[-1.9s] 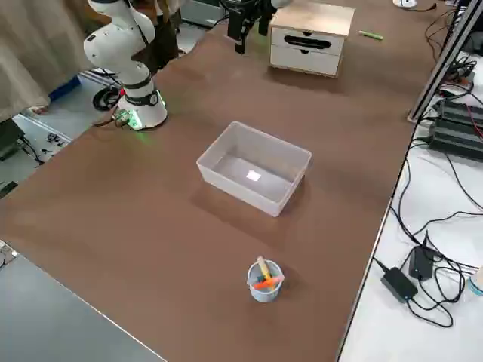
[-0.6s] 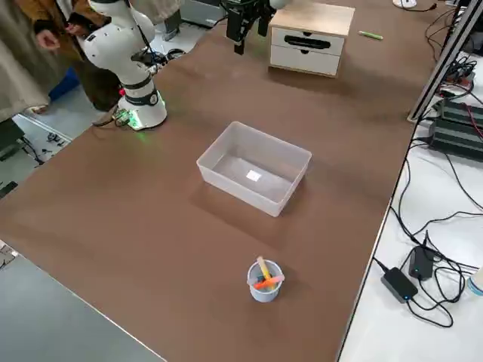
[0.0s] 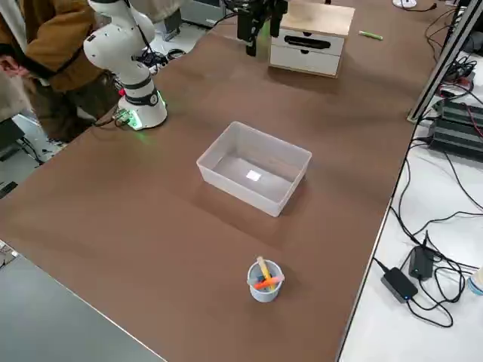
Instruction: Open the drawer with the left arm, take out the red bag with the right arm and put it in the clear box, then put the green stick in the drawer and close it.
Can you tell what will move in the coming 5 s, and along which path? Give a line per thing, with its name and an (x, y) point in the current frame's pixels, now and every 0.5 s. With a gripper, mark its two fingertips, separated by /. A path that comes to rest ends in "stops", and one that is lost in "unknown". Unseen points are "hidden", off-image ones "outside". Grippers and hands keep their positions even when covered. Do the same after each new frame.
white drawer with black handle: (309, 35) (309, 35) (309, 35) (309, 35) (309, 35) (309, 35) (307, 39) (305, 45) (304, 48) stops
left gripper: (251, 55)/(275, 36) (265, 66)/(288, 46) (276, 79)/(298, 59) (281, 104)/(300, 83) (281, 103)/(300, 81) (291, 102)/(306, 82) (297, 104)/(309, 85) (297, 105)/(309, 86) (297, 97)/(307, 80) (298, 89)/(306, 73) (302, 54)/(322, 48)

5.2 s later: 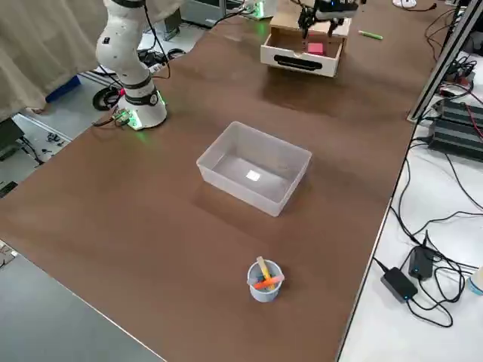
red block: (315, 51) (315, 51) (315, 51) (315, 51) (315, 50) (314, 50) (313, 49) (314, 41) (317, 29) (306, 56) (284, 107)
green stick: (371, 35) (371, 35) (371, 35) (371, 35) (371, 33) (376, 20) (380, 7) hidden hidden hidden hidden
left gripper: (304, 38)/(330, 36) (301, 37)/(325, 38) (302, 39)/(325, 41) (304, 44)/(326, 46) (305, 48)/(327, 50) (304, 48)/(325, 50) (302, 48)/(323, 51) (303, 41)/(324, 42) (307, 28)/(328, 27) (297, 58)/(314, 52) (278, 112)/(290, 99)
right gripper: outside (386, 5)/(388, 1) (381, 14)/(384, 8) (373, 28)/(377, 21) (368, 37)/(372, 29) (374, 23)/(377, 17) (380, 10)/(382, 5) outside outside outside outside

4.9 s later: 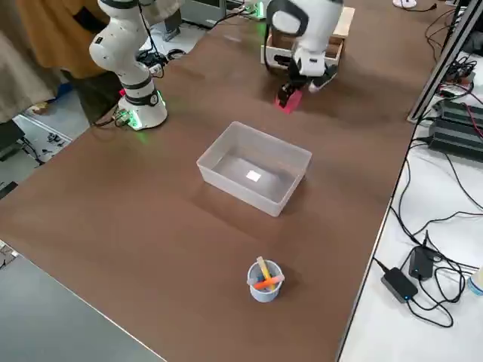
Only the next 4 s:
white drawer with black handle: (303, 51) (303, 51) (303, 51) (303, 51) (303, 51) (303, 51) (304, 48) (305, 43) (307, 38)
red block: (288, 100) (269, 133) (260, 150) (258, 156) (255, 162) stops
left gripper: (282, 105)/(294, 93) (262, 138)/(275, 126) (261, 138)/(274, 127) (273, 116)/(285, 107) (285, 94)/(296, 87) (288, 84)/(299, 78) (289, 86)/(301, 82) (291, 92)/(305, 91) (293, 98)/(310, 99)
right gripper: outside (318, 18)/(320, 14) (320, 18)/(322, 13) (324, 18)/(326, 13) (328, 18)/(330, 12) outside outside outside outside

